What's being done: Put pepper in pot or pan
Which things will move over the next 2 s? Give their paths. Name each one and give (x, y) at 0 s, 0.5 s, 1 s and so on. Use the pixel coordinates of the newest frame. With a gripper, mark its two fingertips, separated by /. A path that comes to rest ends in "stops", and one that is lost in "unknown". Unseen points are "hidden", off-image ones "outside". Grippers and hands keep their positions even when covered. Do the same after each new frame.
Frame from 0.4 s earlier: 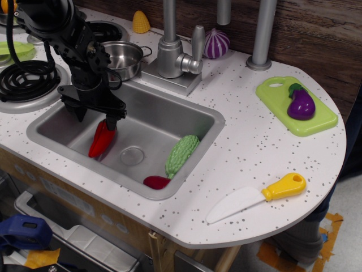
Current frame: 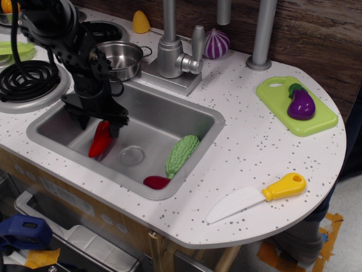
red pepper: (103, 138) (103, 138) (98, 134) (100, 96) (102, 58)
black robot gripper: (83, 129)/(115, 138) (90, 142)/(118, 148) (85, 142)/(107, 147) (88, 104)/(109, 110) (90, 65)/(110, 73)

